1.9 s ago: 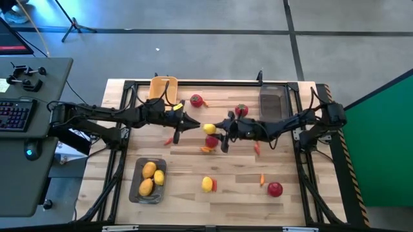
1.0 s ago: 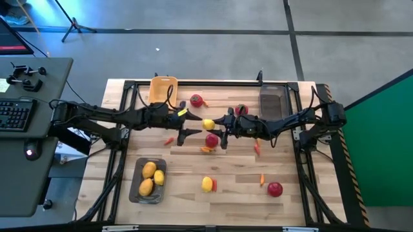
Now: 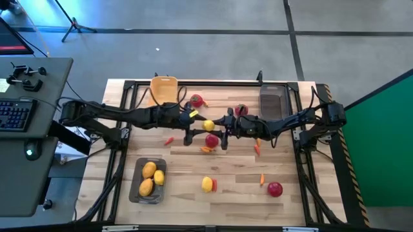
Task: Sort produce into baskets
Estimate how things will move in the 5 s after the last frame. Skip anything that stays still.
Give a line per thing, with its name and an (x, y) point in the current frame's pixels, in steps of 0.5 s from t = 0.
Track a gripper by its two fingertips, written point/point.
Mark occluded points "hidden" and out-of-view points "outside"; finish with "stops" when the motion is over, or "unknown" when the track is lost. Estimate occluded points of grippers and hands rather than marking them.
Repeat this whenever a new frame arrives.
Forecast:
yellow lemon: (208, 126) (208, 126) (201, 129) (182, 146) (167, 167) (162, 176) (156, 185) (153, 192) stops
robot's left gripper: (207, 121)/(207, 131) (209, 123)/(209, 130) (204, 123)/(204, 129) (181, 144)/(180, 150) (167, 169)/(165, 175) (168, 170)/(166, 176) (157, 179)/(155, 185) (153, 184)/(150, 194) (158, 181)/(156, 187) (182, 167)/(181, 167) (195, 166)/(192, 170)
robot's right gripper: (207, 129)/(209, 123) (207, 129)/(209, 123) (207, 131)/(209, 122) (207, 134)/(209, 124) (208, 134)/(209, 125) (207, 134)/(209, 125) (208, 134)/(210, 125) (208, 135)/(210, 126) (209, 136)/(211, 127) (209, 139)/(211, 130) (209, 149)/(209, 139)

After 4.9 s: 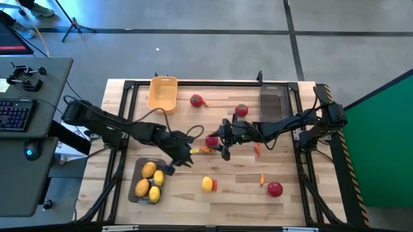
yellow lemon: (207, 184) (207, 184) (207, 184) (207, 185) (208, 185) (194, 176) hidden hidden hidden hidden hidden
robot's left gripper: (193, 165)/(191, 167) (203, 171)/(197, 177) (209, 180)/(202, 186) (212, 182)/(204, 188) (210, 182)/(203, 188) (199, 173)/(195, 177) (168, 166)/(165, 172) (157, 164)/(157, 169) (156, 161)/(156, 169) (158, 160)/(157, 170) (156, 164)/(155, 167)
robot's right gripper: (208, 147)/(209, 137) (212, 146)/(212, 138) (213, 141)/(214, 135) (213, 143)/(215, 133) (214, 143)/(215, 133) (214, 143)/(215, 133) (213, 143)/(215, 133) (213, 143)/(215, 133) (213, 143)/(214, 133) (213, 143)/(214, 133) (214, 137)/(215, 131)

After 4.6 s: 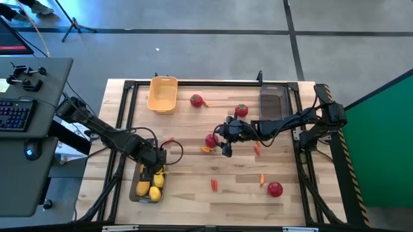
red apple: (212, 140) (212, 140) (212, 140) (212, 140) (212, 140) (212, 140) (212, 140) (212, 140) (212, 140) (216, 134) (230, 111)
robot's left gripper: (156, 159)/(155, 169) (158, 164)/(158, 165) (181, 153)/(181, 153) (190, 136)/(190, 136) (197, 132)/(197, 132) (197, 119)/(197, 119) (196, 116)/(196, 116) (194, 114)/(194, 114) (194, 114)/(194, 114) (194, 114)/(194, 114) (198, 115)/(198, 115)
robot's right gripper: (213, 143)/(215, 133) (214, 135)/(214, 132) (209, 133)/(209, 132) (209, 131)/(209, 131) (210, 125)/(210, 125) (211, 122)/(211, 122) (209, 132)/(211, 127) (207, 138)/(215, 128) (209, 143)/(217, 132) (213, 142)/(218, 134) (228, 114)/(233, 107)

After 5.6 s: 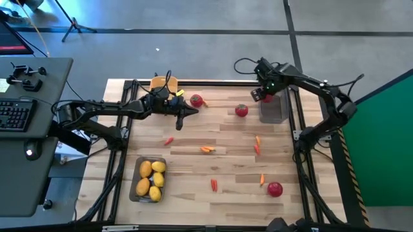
robot's left gripper: (198, 111)/(198, 111) (198, 110)/(198, 110) (198, 109)/(198, 109) (198, 109)/(198, 109) (197, 111)/(197, 111) (195, 126)/(195, 126) (197, 141)/(196, 146) (203, 145)/(201, 151) (202, 148)/(201, 151) (196, 144)/(196, 144) (169, 101)/(169, 101)
robot's right gripper: (261, 97)/(269, 93) (264, 95)/(272, 93) (262, 95)/(270, 94) (259, 96)/(270, 92) (252, 88)/(261, 84) (231, 107)/(231, 106) (223, 116)/(223, 116) stops

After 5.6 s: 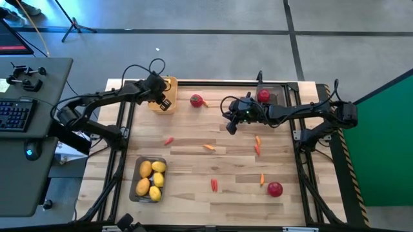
small orange carrot: (209, 147) (209, 147) (209, 147) (208, 146) (201, 133) (192, 126) (192, 126) (192, 126) hidden hidden (158, 106)
robot's left gripper: (162, 95)/(164, 97) (171, 91)/(174, 94) (178, 95)/(180, 98) (186, 107)/(186, 111) (187, 117)/(187, 125) (189, 121)/(188, 130) (189, 124)/(189, 127) (187, 124)/(187, 124) (172, 101)/(172, 101) (160, 96)/(161, 97) (165, 90)/(168, 94)
robot's right gripper: (223, 115)/(223, 115) (217, 138)/(219, 130) (212, 152)/(214, 144) (212, 150)/(213, 149) (204, 135)/(204, 135) (196, 128)/(196, 128) (196, 128)/(196, 128) (196, 132)/(198, 126) (197, 133)/(199, 125) (199, 129)/(202, 122) (205, 113)/(211, 106)

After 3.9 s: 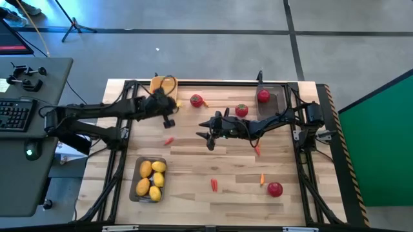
robot's left gripper: (176, 105)/(176, 105) (160, 95)/(160, 95) (162, 91)/(166, 95) (168, 88)/(171, 92) stops
robot's right gripper: (197, 133)/(199, 125) (198, 130)/(201, 123) (204, 117)/(210, 110) (205, 110)/(211, 104) (208, 107)/(212, 104) (207, 105)/(213, 100) (207, 102)/(214, 100) (207, 104)/(214, 103) (206, 106)/(213, 105) (205, 105)/(211, 102) (202, 108)/(206, 103)

